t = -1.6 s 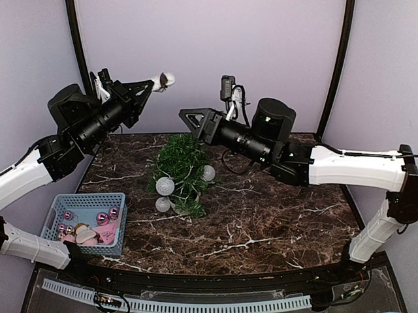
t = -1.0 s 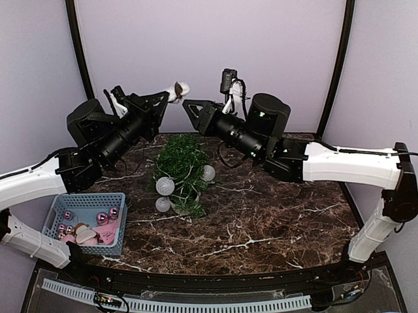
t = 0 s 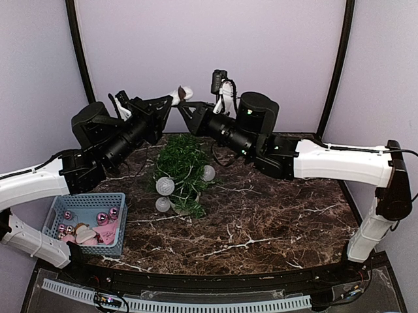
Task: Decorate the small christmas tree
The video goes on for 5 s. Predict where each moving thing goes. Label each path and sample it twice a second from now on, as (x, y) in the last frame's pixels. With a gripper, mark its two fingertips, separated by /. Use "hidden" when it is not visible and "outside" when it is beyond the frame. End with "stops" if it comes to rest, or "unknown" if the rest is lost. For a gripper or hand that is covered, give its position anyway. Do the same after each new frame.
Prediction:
white cotton boll ornament: (181, 95) (202, 96) (224, 97) (228, 118) (210, 154) (200, 162) (197, 163) stops
left gripper: (172, 97)/(170, 101) (167, 91)/(155, 91) (161, 85)/(140, 81) (164, 104)/(141, 95) (170, 137)/(152, 126) (169, 151)/(157, 142) (167, 155)/(161, 151) (166, 157)/(163, 155) stops
right gripper: (178, 105)/(183, 102) (201, 106)/(205, 103) (224, 107)/(227, 103) (230, 127)/(233, 124) (214, 161)/(217, 158) (204, 169)/(206, 167) (199, 170)/(201, 167) (201, 165)/(206, 159) (210, 153)/(223, 141) (197, 145)/(207, 135) (181, 138)/(189, 131)

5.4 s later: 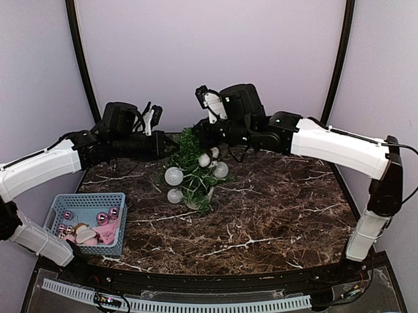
white cotton boll ornament: (208, 156) (233, 157) (240, 159) stops
small green christmas tree: (193, 170) (217, 168) (225, 169) stops
blue plastic basket: (85, 224) (85, 224) (85, 224) (85, 224) (87, 223) (107, 217) (130, 207) (137, 203) stops
pink fabric bow: (106, 232) (106, 232) (106, 232) (106, 232) (109, 231) (130, 220) (154, 206) (160, 202) (160, 202) (158, 192) (154, 167)
fluffy pink pompom: (89, 243) (89, 243) (89, 243) (89, 243) (92, 242) (115, 232) (141, 220) (148, 216) hidden (148, 216) (148, 216)
left gripper: (180, 148)/(177, 146) (204, 146)/(202, 144) (215, 147)/(207, 136) (165, 175)/(157, 161) (140, 198)/(134, 189) (151, 197)/(148, 193) (163, 183)/(157, 176) (162, 186)/(153, 176) (164, 203)/(155, 194) (159, 191)/(155, 187) (150, 169)/(148, 166)
right gripper: (193, 131)/(197, 128) (221, 131)/(224, 128) (227, 131)/(235, 123) (230, 122)/(241, 113) (232, 121)/(243, 112) (235, 123)/(245, 114) (239, 120)/(250, 111) (241, 121)/(252, 112) (241, 124)/(252, 115) (244, 117)/(257, 109) (205, 134)/(225, 118)

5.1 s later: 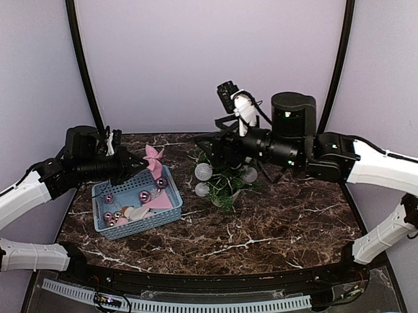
pink fabric bow: (153, 161) (153, 163) (155, 168) (153, 169) (154, 164) (178, 141) (207, 134) (209, 140) (204, 145) (203, 154) (206, 156)
left gripper: (148, 164)/(146, 161) (148, 166)/(146, 163) (149, 170)/(147, 168) (148, 171)/(146, 169) (147, 173)/(145, 158) (142, 139)/(135, 151) (180, 149)/(178, 146) (184, 141)/(187, 136) (187, 139)/(186, 135) (191, 146)/(189, 142) (195, 150)/(194, 147)
right gripper: (194, 139)/(216, 121) (161, 171)/(177, 155) (148, 186)/(157, 172) (145, 189)/(152, 178) (150, 180)/(154, 175) (182, 143)/(185, 141) (212, 137)/(215, 133) (216, 143)/(219, 138) (219, 146)/(222, 141) (216, 149)/(219, 144) (214, 148)/(217, 144)

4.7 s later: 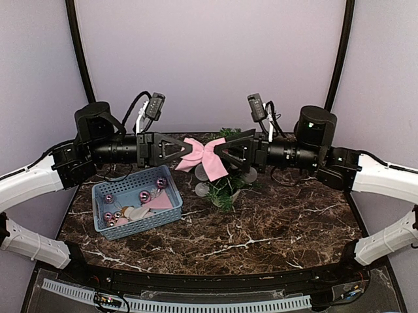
pink fabric bow: (203, 157) (208, 156) (215, 154) (218, 152) (217, 153) (217, 154) (215, 154) stops
left gripper: (192, 149)/(191, 146) (197, 151)/(196, 148) (206, 149)/(204, 146) (210, 147)/(208, 144) (210, 148)/(208, 146) (210, 151)/(208, 148) (201, 147)/(194, 142) (188, 153)/(177, 145) (165, 183)/(156, 174) (148, 207)/(141, 197) (152, 210)/(143, 199)
right gripper: (214, 150)/(217, 145) (214, 147)/(217, 143) (220, 145)/(223, 142) (223, 144)/(226, 142) (223, 145)/(226, 143) (223, 149)/(226, 146) (224, 143)/(232, 139) (228, 138)/(240, 133) (240, 138)/(252, 133) (250, 138)/(262, 133) (253, 140)/(265, 134)

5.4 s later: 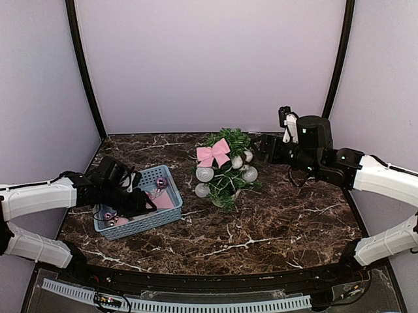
fluffy pink pompom: (148, 216) hidden hidden hidden (150, 176) (173, 163) (182, 163) (203, 163) (238, 165) (261, 169) (261, 177)
left gripper: (156, 209)/(148, 198) (154, 211)/(148, 202) (153, 213)/(148, 207) (150, 210)/(146, 204) (154, 175)/(149, 168) (176, 162)/(171, 157) (184, 161)/(180, 157) (187, 158)/(180, 153) (191, 155)/(178, 148) (195, 152)/(179, 143) (199, 151)/(185, 140)
right gripper: (250, 142)/(263, 136) (251, 142)/(263, 136) (251, 143)/(264, 137) (252, 140)/(266, 135) (245, 135)/(271, 128) (206, 153)/(247, 132) (183, 172)/(218, 147) (202, 172)/(230, 154) (236, 173)/(254, 162) (259, 176)/(270, 170) (259, 183)/(269, 178)

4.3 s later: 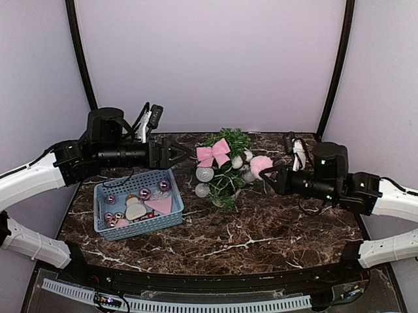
fluffy pink pompom: (261, 167) (261, 175) (261, 183) (254, 187) (242, 188) (234, 190) (229, 189) (228, 189) (228, 190) (234, 198) (243, 230)
left gripper: (194, 153)/(178, 144) (198, 151)/(183, 141) (202, 150)/(188, 138) (206, 150)/(193, 138) (209, 151)/(197, 139) (211, 152)/(198, 140) (211, 154)/(198, 142) (212, 155)/(199, 142) (211, 154)/(198, 142) (205, 149)/(192, 137) (192, 154)/(177, 143)
right gripper: (259, 174)/(270, 168) (259, 181)/(269, 175) (259, 188)/(268, 183) (252, 191)/(260, 186) (240, 192)/(247, 186) (234, 192)/(241, 187) (231, 192)/(238, 187) (230, 191)/(237, 187) (230, 191)/(238, 186) (234, 189)/(246, 182) (238, 205)/(251, 196)

